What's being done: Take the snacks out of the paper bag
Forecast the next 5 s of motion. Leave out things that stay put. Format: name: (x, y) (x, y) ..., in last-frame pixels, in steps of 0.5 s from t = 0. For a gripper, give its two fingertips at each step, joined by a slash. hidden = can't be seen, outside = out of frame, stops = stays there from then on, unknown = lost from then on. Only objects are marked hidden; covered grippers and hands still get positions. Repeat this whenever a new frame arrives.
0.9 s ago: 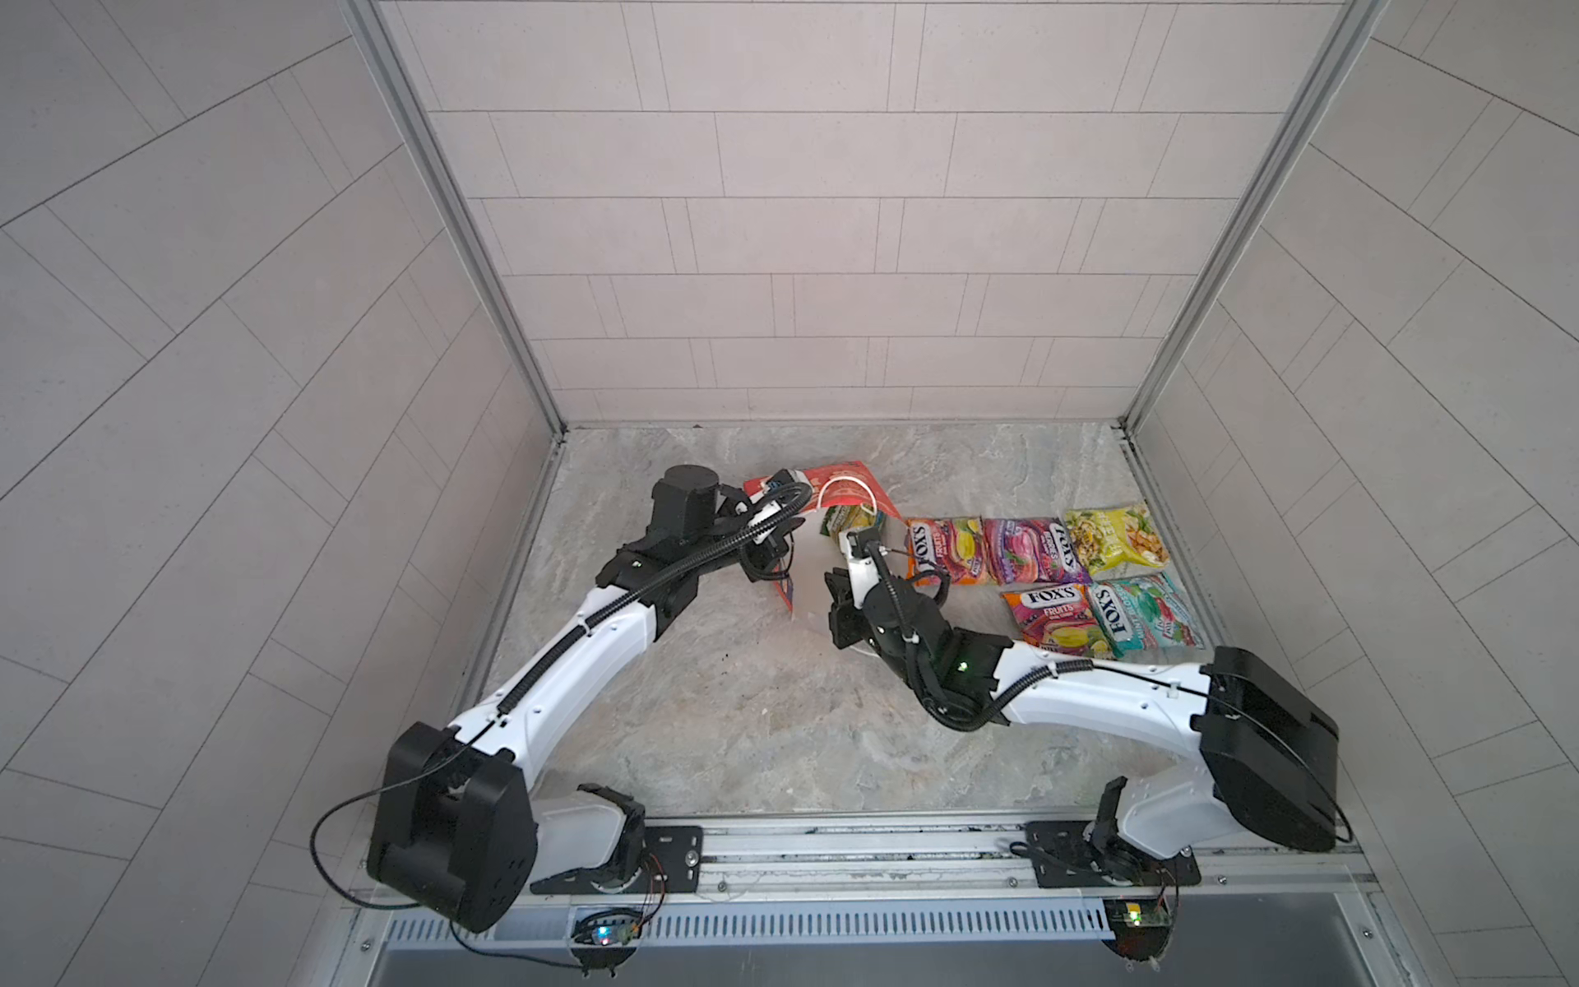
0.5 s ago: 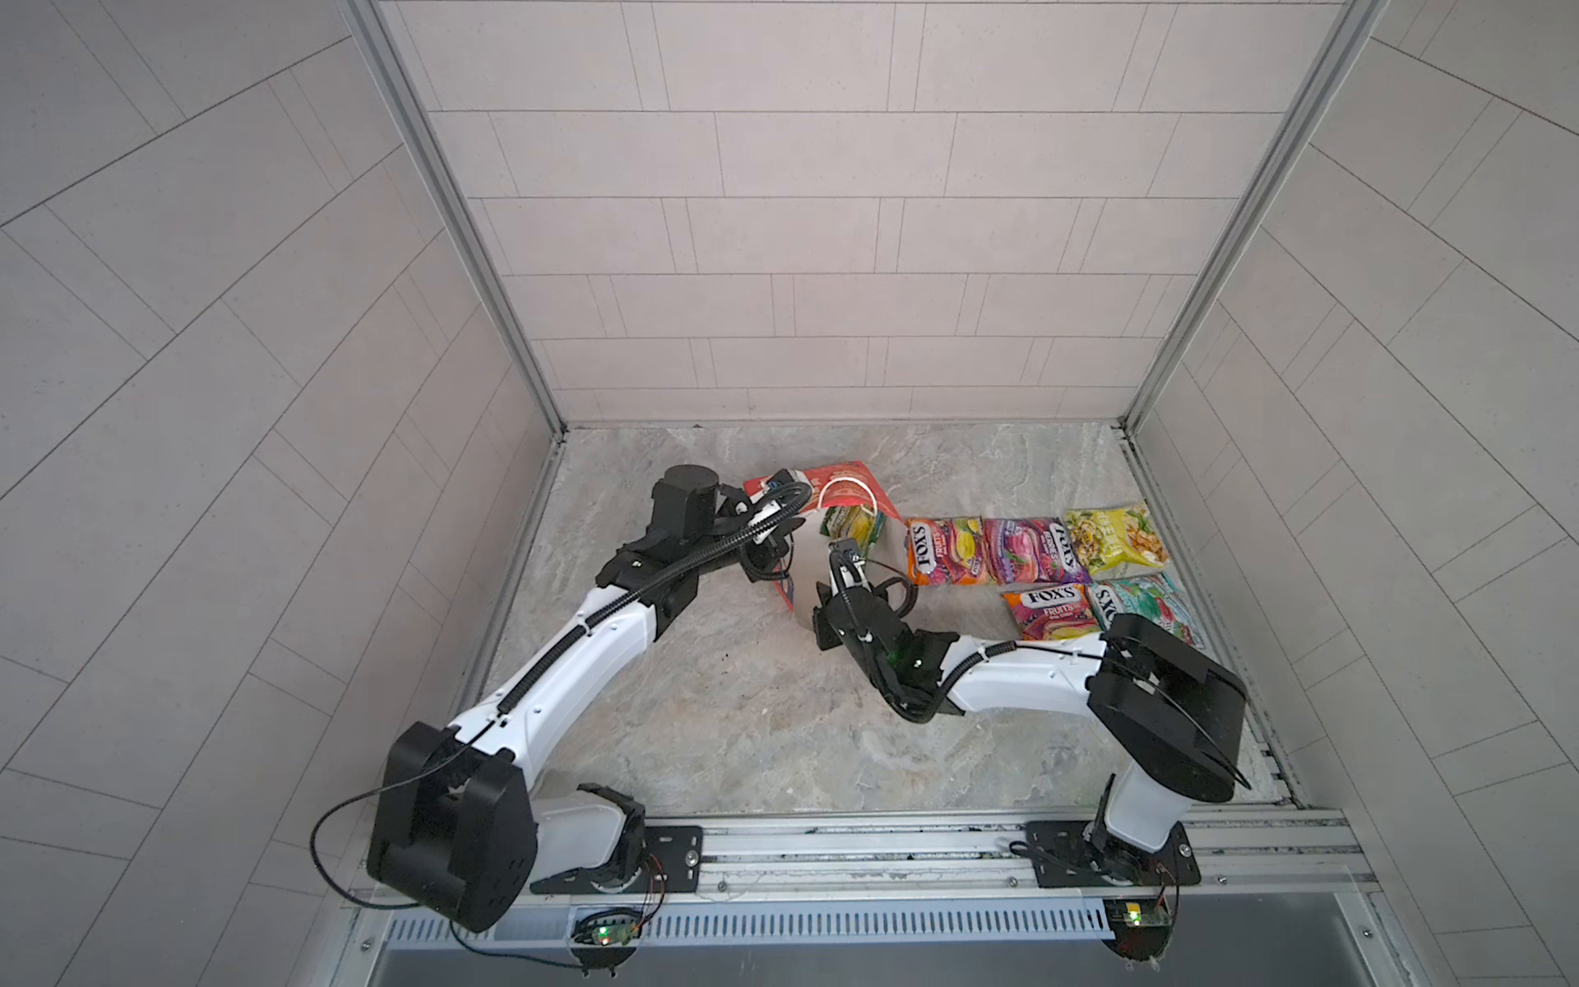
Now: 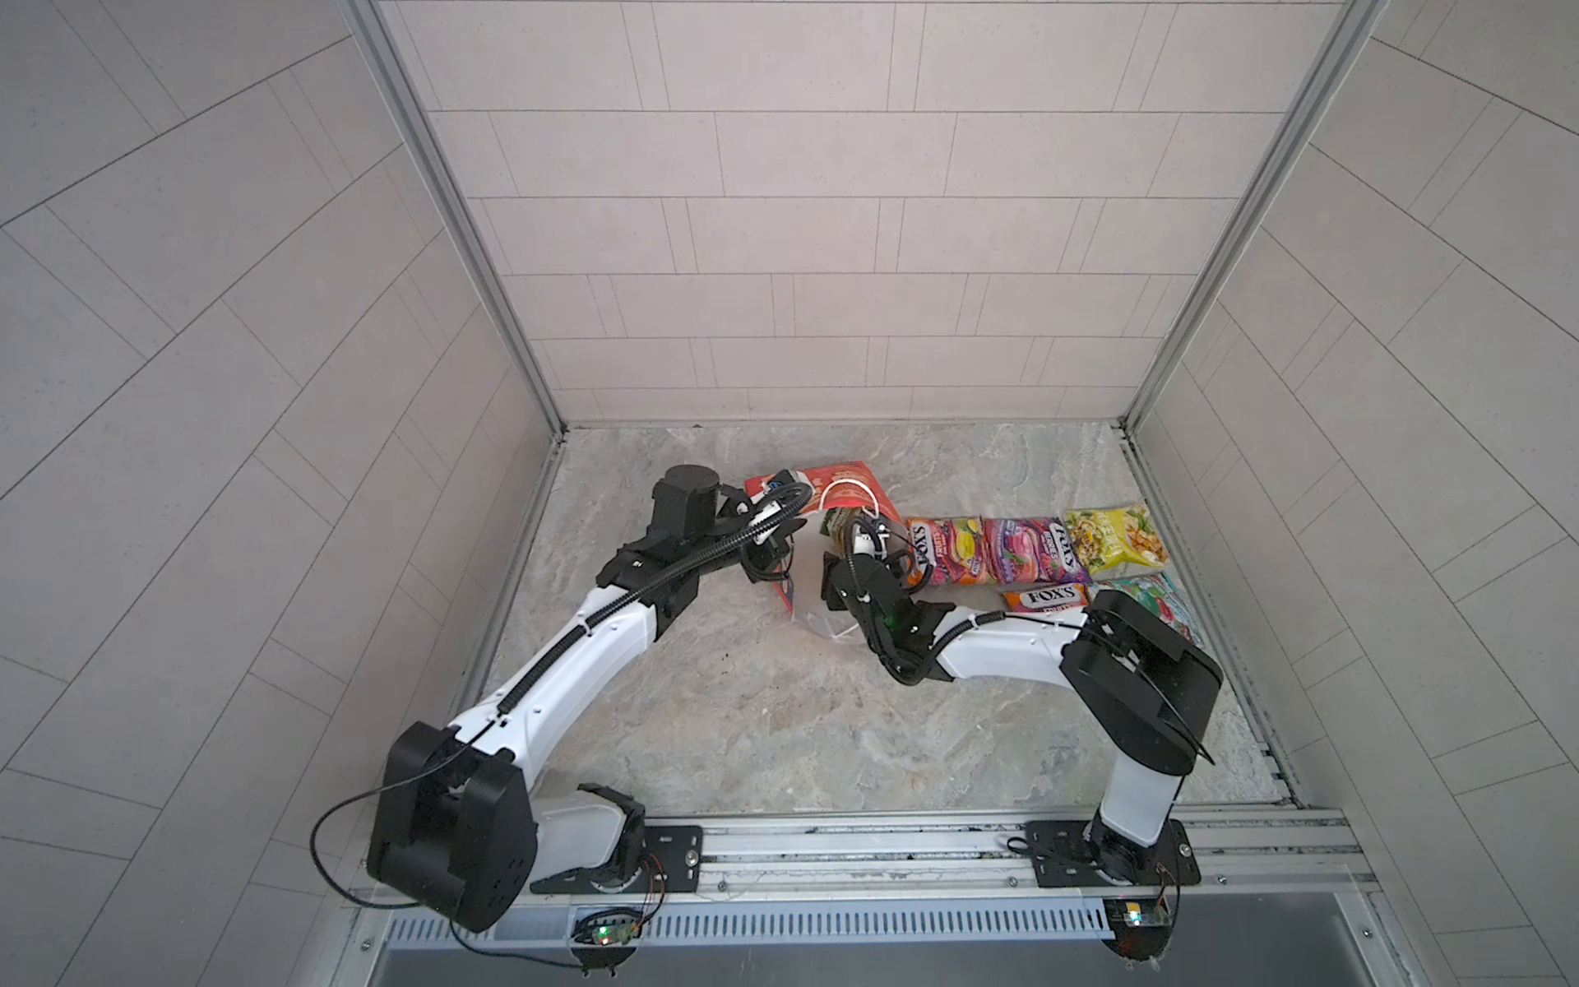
green and yellow snack packet: (851, 526) (849, 526) hidden hidden (837, 532) (839, 536) (856, 540) (923, 560) (979, 597) (973, 630) (977, 632)
right gripper: (832, 538)/(864, 533) (826, 528)/(854, 523) (825, 528)/(846, 523) (828, 534)/(841, 529) (833, 546)/(843, 541) (838, 553)/(848, 548) (859, 560)/(868, 555) (933, 592)/(940, 585) (989, 612)/(997, 605) (975, 639)/(982, 631) (985, 632)/(991, 623)

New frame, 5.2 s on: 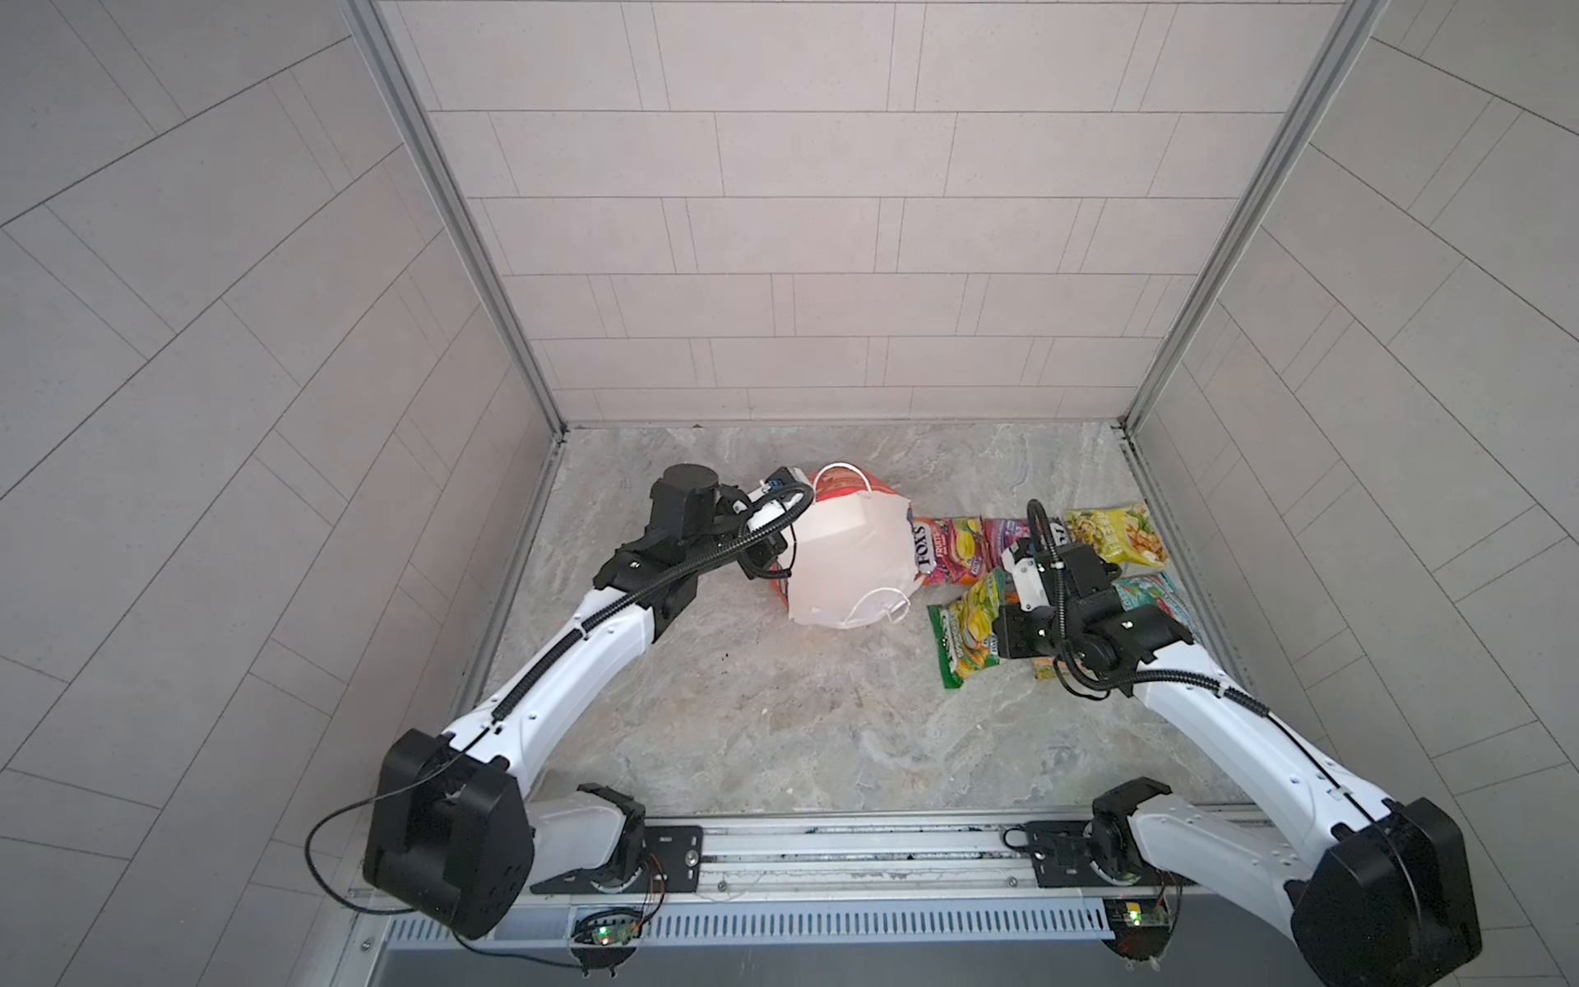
red paper bag: (846, 548) (846, 548) (846, 548) (821, 510) (789, 463) (797, 510) (813, 528) (794, 531) stops
left gripper: (799, 513)/(792, 523) (799, 513)/(792, 523) (799, 513)/(792, 523) (764, 494)/(763, 503) (719, 470)/(728, 477) (734, 479)/(744, 484) (744, 488)/(760, 497) (691, 484)/(725, 479) (640, 571)/(688, 569) (594, 593)/(655, 585) (601, 580)/(670, 570)
right gripper: (992, 627)/(997, 617) (992, 625)/(997, 612) (992, 622)/(997, 608) (985, 603)/(991, 586) (976, 580)/(983, 559) (970, 575)/(980, 553) (971, 568)/(981, 546) (992, 540)/(999, 516) (1025, 566)/(1063, 550) (1037, 570)/(1116, 572) (1021, 576)/(1099, 576)

